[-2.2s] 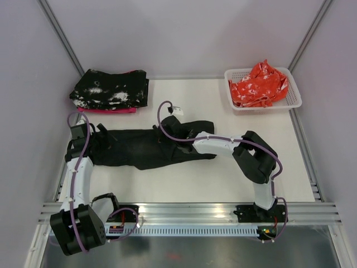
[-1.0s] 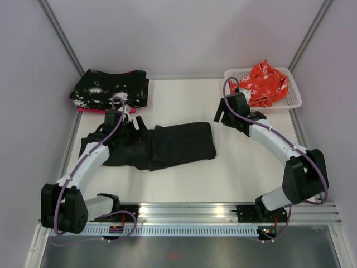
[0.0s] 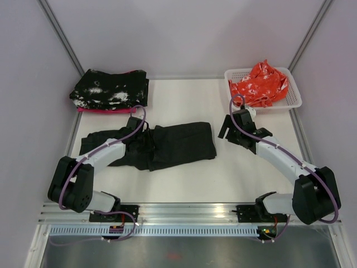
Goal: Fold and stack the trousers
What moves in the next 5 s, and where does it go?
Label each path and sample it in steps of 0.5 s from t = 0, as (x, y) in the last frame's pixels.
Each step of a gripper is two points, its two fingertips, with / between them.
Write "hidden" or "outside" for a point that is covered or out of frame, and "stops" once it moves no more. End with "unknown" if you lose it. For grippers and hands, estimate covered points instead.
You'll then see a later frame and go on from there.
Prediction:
robot's left gripper: (154, 149)/(158, 148) (151, 147)/(151, 147) (147, 157)/(147, 157) (142, 153)/(153, 150) (149, 151)/(150, 150) (145, 141)/(145, 141) (137, 146)/(150, 143) (87, 149)/(98, 133) (75, 160)/(83, 143) (82, 157)/(88, 144) (92, 148)/(92, 148)
robot's right gripper: (220, 134)/(235, 139) (221, 134)/(236, 140) (220, 136)/(235, 141) (220, 136)/(235, 142) (220, 136)/(235, 142) (219, 138)/(234, 143) (216, 136)/(231, 141) (177, 135)/(177, 135) (173, 148)/(173, 148) (191, 140)/(191, 140) (200, 131)/(200, 131)

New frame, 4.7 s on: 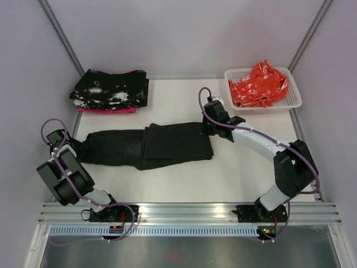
black trousers: (150, 146) (157, 144) (165, 143) (174, 142) (185, 143) (188, 144) stops
robot's left gripper: (85, 155)/(89, 148) (94, 141)/(94, 141) (135, 119)/(135, 119) (169, 116)/(169, 116) (189, 115)/(189, 115) (202, 125)/(202, 125) (209, 131)/(209, 131) (200, 131)/(216, 127) (162, 142)/(173, 138) (170, 146)/(172, 146) (162, 147)/(171, 145)
robot's right gripper: (201, 130)/(201, 130) (198, 136)/(198, 136) (184, 147)/(184, 147) (198, 131)/(198, 131) (229, 135)/(229, 135) (224, 147)/(224, 147) (217, 153)/(217, 153) (222, 152)/(222, 152) (209, 132)/(219, 133) (210, 141)/(210, 141) (210, 147)/(214, 147)

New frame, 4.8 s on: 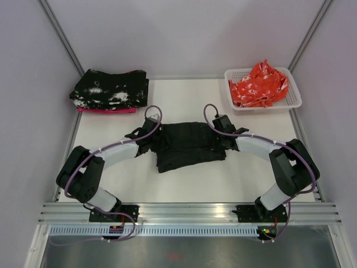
black trousers: (189, 146) (189, 146) (189, 146) (188, 147) (181, 140) (142, 79) (123, 83) (114, 85) (112, 84) (104, 80) (102, 78)
robot's left gripper: (167, 147)/(170, 146) (153, 140)/(168, 138) (152, 152)/(165, 148) (162, 149)/(166, 147) (159, 145)/(160, 145) (117, 77)/(117, 77) (94, 83)/(95, 83) (88, 80)/(88, 80) (91, 83)/(92, 83) (82, 84)/(82, 84) (81, 80)/(94, 73)
robot's right gripper: (212, 149)/(212, 149) (210, 120)/(228, 122) (209, 139)/(224, 139) (209, 141)/(216, 142) (208, 144)/(209, 144) (173, 83)/(173, 83) (144, 88)/(145, 89) (137, 84)/(137, 84) (137, 87)/(139, 87) (151, 75)/(163, 76) (151, 93)/(162, 93)

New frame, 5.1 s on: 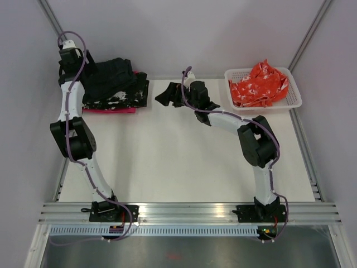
black trousers: (102, 78) (102, 78) (102, 78) (102, 78) (103, 79) (105, 81) (108, 84) stops
robot's left gripper: (81, 73)/(97, 67) (127, 65)/(145, 69) (125, 78)/(140, 82) (124, 78)/(137, 81) (132, 81)/(132, 81) (126, 76)/(126, 76) (130, 87)/(130, 87) (116, 85)/(136, 86) (111, 108)/(131, 109) (114, 137)/(133, 139) (117, 145)/(135, 146)
robot's right gripper: (157, 98)/(168, 98) (178, 97)/(191, 97) (180, 103)/(193, 102) (179, 106)/(191, 106) (180, 107)/(192, 108) (182, 112)/(195, 113) (182, 113)/(195, 115) (185, 106)/(199, 109) (233, 101)/(250, 103) (250, 133)/(265, 137) (246, 137)/(261, 141)

